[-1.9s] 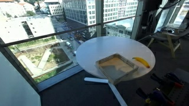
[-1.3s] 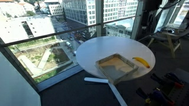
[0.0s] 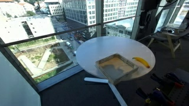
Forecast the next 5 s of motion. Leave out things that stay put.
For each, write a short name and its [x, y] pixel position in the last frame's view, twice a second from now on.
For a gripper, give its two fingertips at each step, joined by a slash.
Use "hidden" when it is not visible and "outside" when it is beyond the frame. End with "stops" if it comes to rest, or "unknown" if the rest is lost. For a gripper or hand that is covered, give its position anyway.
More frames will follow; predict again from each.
gripper: [146, 30]/[142, 33] [146, 29]/[141, 32] [148, 29]/[140, 31] [148, 28]/[139, 30] [148, 29]/[138, 31] [147, 31]/[138, 32] [148, 34]/[138, 35] [148, 37]/[139, 38] [146, 39]/[137, 40] [145, 41]/[137, 42] [146, 43]/[138, 44]

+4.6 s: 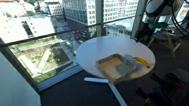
gripper: [145, 41]/[137, 42] [146, 44]/[138, 45] [147, 47]/[138, 48] [148, 50]/[140, 51] [150, 51]/[141, 52] [149, 51]/[141, 52] [149, 51]/[141, 52] [147, 51]/[139, 52] [148, 53]/[140, 55] [150, 56]/[142, 57] [151, 56]/[143, 58]

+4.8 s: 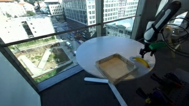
yellow banana: [142, 62] [142, 62] [142, 62] [142, 62] [142, 62] [142, 62] [143, 61] [144, 61] [143, 59] [142, 58] [142, 56]
gripper: [151, 56]/[143, 58] [151, 57]/[143, 59] [151, 59]/[143, 60] [150, 58]/[142, 60] [149, 58]/[141, 60] [149, 59]/[141, 61] [148, 60]/[142, 62] [147, 61]/[143, 62] [146, 60]/[142, 61] [146, 58]/[142, 59] [145, 57]/[141, 57]

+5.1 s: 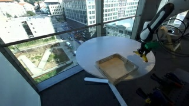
yellow banana: [142, 56] [140, 53] [140, 52] [140, 51] [141, 51] [141, 50] [139, 51] [137, 51] [135, 52] [133, 52] [131, 53]
gripper: [145, 56]/[141, 57] [143, 54]/[139, 54] [142, 52]/[139, 53] [143, 52]/[140, 52] [144, 51]/[140, 52] [145, 51]/[141, 51] [143, 51]/[139, 52] [141, 51]/[137, 52] [139, 52]/[135, 53] [136, 52]/[133, 53] [135, 52]/[131, 54]

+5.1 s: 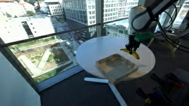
yellow banana: [131, 53] [130, 53] [130, 54] [129, 54] [128, 55] [128, 55] [127, 57] [126, 59] stops
gripper: [134, 52]/[131, 54] [133, 52]/[130, 54] [132, 52]/[129, 54] [131, 53]/[128, 55] [131, 54]/[128, 56] [130, 54]/[127, 55] [129, 56]/[126, 58] [128, 57]/[125, 59] stops

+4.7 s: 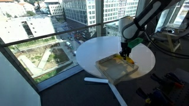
yellow banana: [126, 59] [125, 59] [123, 59] [120, 60] [120, 61] [121, 61] [123, 62] stops
gripper: [128, 57]/[125, 59] [128, 58]/[125, 60] [125, 57]/[122, 59] [122, 58]/[120, 60] [122, 59]/[119, 61] [122, 60]/[119, 62] [123, 58]/[117, 62] [123, 57]/[118, 62] [124, 57]/[118, 61] [123, 56]/[117, 60] [122, 53]/[116, 57]

